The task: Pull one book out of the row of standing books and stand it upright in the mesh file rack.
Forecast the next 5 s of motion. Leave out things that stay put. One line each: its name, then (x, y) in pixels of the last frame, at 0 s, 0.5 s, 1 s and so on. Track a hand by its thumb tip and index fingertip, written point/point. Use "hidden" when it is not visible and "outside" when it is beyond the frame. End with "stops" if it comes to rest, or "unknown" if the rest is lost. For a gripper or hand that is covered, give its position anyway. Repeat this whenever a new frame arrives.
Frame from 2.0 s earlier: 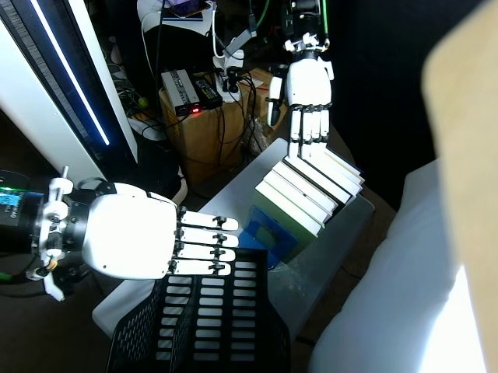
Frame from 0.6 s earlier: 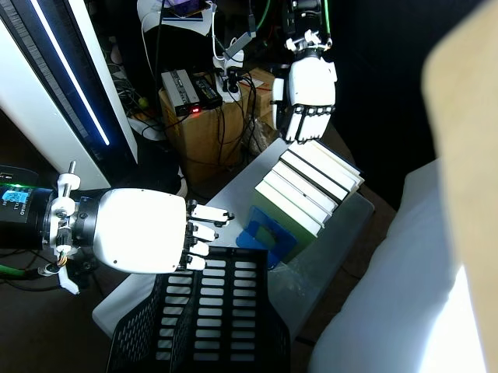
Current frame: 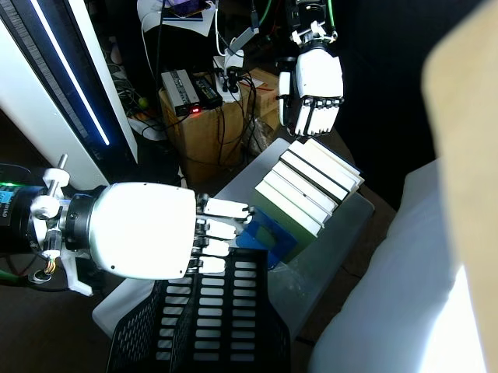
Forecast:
left robot hand: (191, 211)/(254, 211) (209, 199)/(277, 190) (216, 193)/(286, 181) (219, 192)/(289, 180) (215, 178)/(296, 174) (201, 182)/(279, 187) (198, 189)/(266, 199) (197, 190)/(262, 205) (193, 190)/(260, 207) stops
right robot hand: (283, 126)/(296, 135) (283, 124)/(298, 134) (283, 123)/(298, 133) (283, 123)/(298, 133) (279, 120)/(311, 148) (275, 123)/(310, 159) (277, 131)/(310, 167) (277, 137)/(306, 172) (269, 138)/(297, 173) (265, 139)/(290, 174) (257, 134)/(278, 170)

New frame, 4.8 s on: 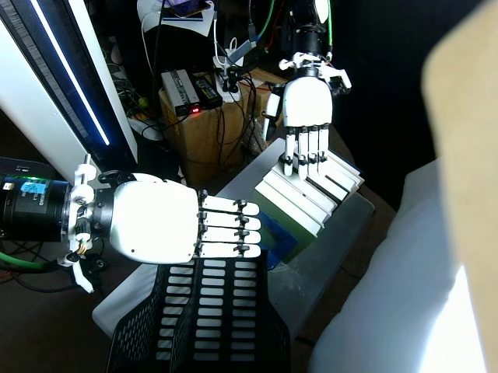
beige hardcover book: (299, 196) (281, 184) (270, 177) (269, 175) stops
left robot hand: (191, 190)/(258, 209) (196, 195)/(259, 214) (203, 192)/(261, 208) (214, 178)/(266, 187) (224, 164)/(271, 166) (238, 148)/(274, 140) (252, 143)/(289, 136) (255, 141)/(297, 128) (252, 140)/(298, 125) (250, 142)/(297, 126) (247, 150)/(292, 136)
right robot hand: (265, 140)/(288, 175) (245, 126)/(263, 163) (241, 115)/(258, 152) (259, 109)/(283, 141) (276, 103)/(308, 131) (300, 103)/(338, 126) (313, 102)/(354, 122) (317, 100)/(359, 119) (321, 98)/(363, 116) stops

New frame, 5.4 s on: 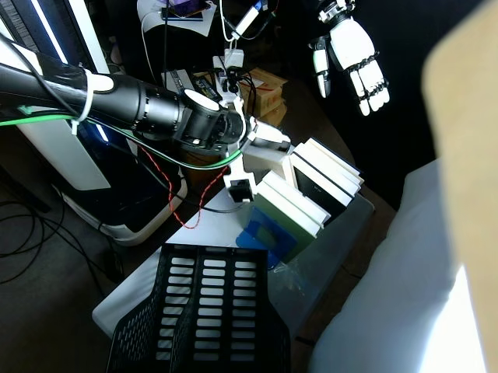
beige hardcover book: (267, 173) (263, 179) (263, 179) (263, 175) (262, 169) (264, 164) (275, 160) (296, 158) (308, 168) (274, 222) (270, 230)
left robot hand: (244, 160)/(283, 149) (244, 168)/(272, 161) (246, 169)/(272, 162) (245, 164)/(272, 156) (246, 159)/(274, 152) (249, 155)/(278, 150) (257, 151)/(290, 143) (273, 142)/(311, 131) (280, 140)/(324, 133) (246, 197)/(293, 197) (253, 223)/(298, 220)
right robot hand: (325, 97)/(366, 115) (324, 96)/(366, 113) (324, 96)/(366, 113) (324, 96)/(365, 113) (323, 97)/(365, 114) (321, 99)/(363, 116) (318, 102)/(360, 120) (317, 104)/(359, 121) stops

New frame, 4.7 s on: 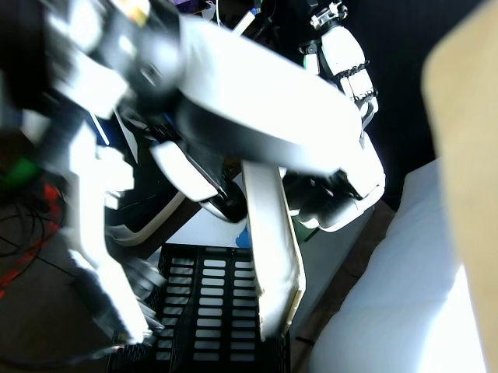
beige hardcover book: (272, 239) (270, 229) (276, 240) (283, 255) (278, 271) (265, 286) (253, 303) (248, 307) (263, 281) (258, 312) (258, 312)
left robot hand: (244, 216)/(290, 211) (259, 228)/(302, 225) (268, 242)/(310, 241) (276, 256)/(318, 256) (269, 268)/(308, 277) (255, 279)/(293, 293) (243, 292)/(284, 305) (234, 299)/(289, 312) (228, 302)/(302, 322) (230, 297)/(312, 311) (245, 249)/(352, 253)
right robot hand: (315, 104)/(355, 123) (315, 100)/(356, 118) (316, 96)/(359, 112) (316, 95)/(360, 109) (315, 95)/(359, 109) (314, 96)/(358, 110) (313, 98)/(358, 112) (313, 99)/(357, 113) (312, 100)/(356, 114) (311, 100)/(354, 114) (306, 101)/(350, 116)

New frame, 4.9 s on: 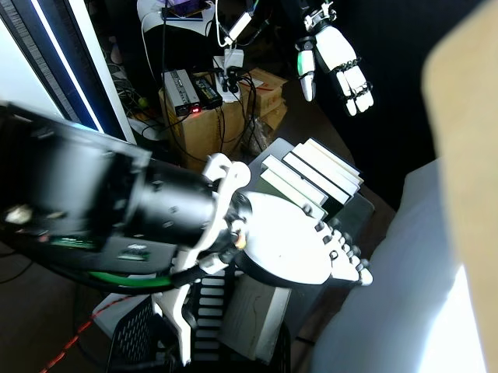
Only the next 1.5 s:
left robot hand: (249, 263)/(360, 264) (227, 197)/(324, 210) (206, 141)/(292, 164) (196, 129)/(278, 150)
right robot hand: (309, 101)/(352, 115) (294, 100)/(340, 118) (281, 100)/(330, 120) (277, 100)/(326, 120)

